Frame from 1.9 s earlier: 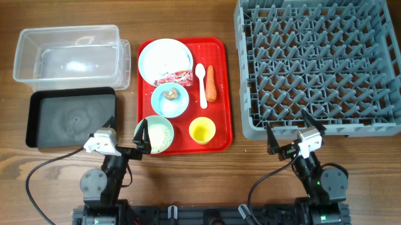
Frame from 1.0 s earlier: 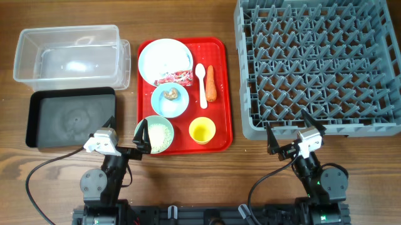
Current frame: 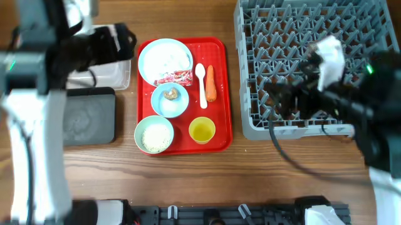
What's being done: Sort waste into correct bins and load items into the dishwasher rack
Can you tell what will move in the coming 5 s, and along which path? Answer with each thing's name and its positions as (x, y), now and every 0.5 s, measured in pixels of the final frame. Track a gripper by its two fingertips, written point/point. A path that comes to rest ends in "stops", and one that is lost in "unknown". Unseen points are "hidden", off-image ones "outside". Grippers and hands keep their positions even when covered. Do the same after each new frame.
crumpled white napkin: (167, 61) (167, 61) (167, 61) hidden hidden (81, 65) stops
robot's left gripper: (98, 44)/(136, 38) (157, 63)/(184, 56) (166, 67)/(170, 66) (147, 33)/(147, 33) (68, 67)/(93, 47) (68, 49)/(94, 35) (92, 49)/(109, 43) (65, 62)/(85, 48) (157, 58)/(184, 63) (161, 66)/(185, 73) (166, 60)/(184, 66)
robot's right gripper: (265, 85)/(297, 65) (249, 90)/(272, 85) (249, 93)/(273, 89) stops

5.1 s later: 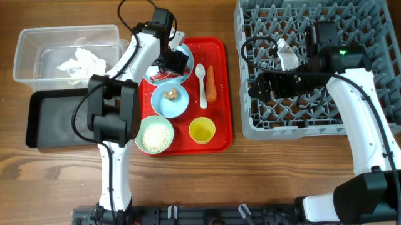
red wrapper: (168, 74) (146, 49) (102, 35) (71, 62) (70, 61) (70, 61) (70, 61) hidden (70, 61) (70, 61) hidden
light blue bowl: (170, 100) (170, 100) (170, 100) (170, 100) (170, 100) (170, 100) (168, 95) (113, 101) (79, 100) (72, 93) (130, 65)
brown food scrap: (170, 94) (170, 94) (170, 94) (170, 94) (170, 94) hidden hidden (86, 108) (74, 116) (59, 133) hidden
robot's left gripper: (164, 63)/(185, 70) (173, 65)/(173, 65) (94, 25)/(94, 25) (65, 63)/(85, 41) (173, 76)/(202, 78) (185, 101)/(197, 101) (187, 103)/(187, 103) (133, 83)/(133, 83) (64, 91)/(64, 91) (55, 85)/(55, 85) (117, 50)/(117, 50)

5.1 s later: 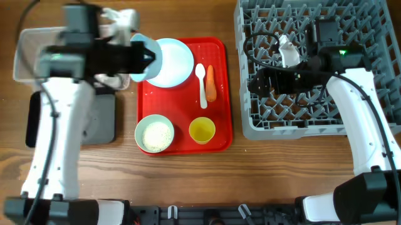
light blue bowl: (145, 58) (168, 99) stops
light green bowl: (154, 133) (154, 133) (154, 134) (155, 132) (157, 126) (124, 115) (81, 109) (84, 96) (85, 98) (98, 103) (137, 124)
white rice: (157, 136) (157, 136) (157, 136) (157, 134) (158, 128) (123, 118) (78, 122) (87, 124) stops
robot's left gripper: (151, 54)/(151, 54) (186, 100)/(186, 100) (150, 101)/(183, 101) (171, 136)/(181, 135) (175, 132)/(175, 131) (144, 105)/(144, 105) (85, 101)/(85, 101) (74, 83)/(74, 83) (68, 84)/(68, 84) (88, 89)/(88, 89) (154, 116)/(154, 115)

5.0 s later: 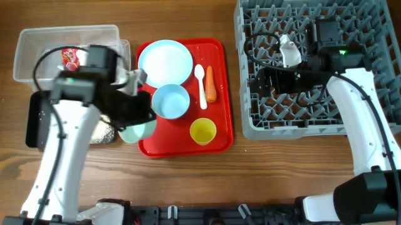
light green bowl: (137, 124) (151, 132) (157, 135) stops
yellow cup: (203, 131) (203, 131) (203, 130) (202, 129) (203, 106) (212, 71) (209, 69) (253, 68) (300, 110) (284, 111) (282, 112)
robot's left gripper: (154, 116)/(154, 115) (174, 129)/(174, 129) (175, 117)/(190, 113) (191, 131)/(193, 131) (190, 80)/(190, 80) (201, 76)/(201, 76) (200, 75)/(200, 74) (191, 79)/(197, 75) (167, 85)/(179, 81) (164, 86)/(176, 82) (158, 85)/(172, 80)
robot's right gripper: (252, 88)/(278, 85) (252, 87)/(278, 84) (252, 87)/(278, 84) (252, 87)/(278, 84) (233, 75)/(245, 66) (216, 73)/(216, 56) (213, 74)/(214, 64) (269, 73)/(285, 72) (293, 105)/(313, 110) (277, 99)/(300, 102) (249, 65)/(274, 66)

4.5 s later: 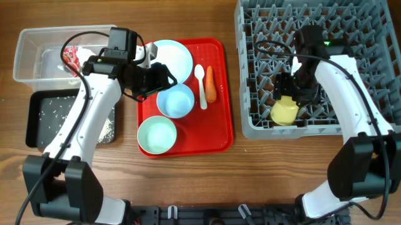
light blue bowl: (175, 101) (175, 102) (175, 103) (224, 47) (284, 12) (291, 8) (277, 20) (271, 24) stops
light green bowl: (157, 135) (156, 136) (156, 136) (155, 136) (155, 136) (155, 136) (155, 136) (155, 136) (155, 136) (187, 95) (228, 43)
robot's left gripper: (164, 86)/(176, 82) (158, 85)/(172, 80) (97, 92)/(111, 74) (96, 97)/(114, 73) stops
robot's right gripper: (277, 99)/(300, 102) (249, 65)/(274, 66) (188, 105)/(196, 105) (232, 61)/(232, 61) outside outside (272, 15)/(283, 3) (239, 21)/(262, 5) (170, 110)/(191, 102) (177, 129)/(180, 128) (252, 47)/(253, 47)

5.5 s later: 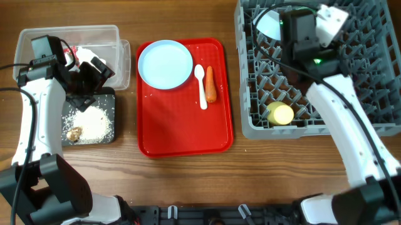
light green bowl: (302, 30) (298, 41) (302, 49) (296, 55) (287, 61) (281, 65) (276, 68) stops
light blue plate: (165, 64) (165, 64) (165, 64) (165, 64) (165, 64) (165, 64) (165, 64) (168, 70) (172, 80) (299, 20) (325, 18)
robot's right gripper: (323, 41)/(323, 41) (311, 40)/(312, 39) (311, 39)/(311, 39) (310, 48)/(310, 47) (292, 49)/(292, 49) (246, 59)/(266, 41) (178, 72)/(199, 66) (180, 79)/(189, 80) (198, 71)/(199, 71) (360, 16)/(361, 17) (339, 13)/(340, 13)

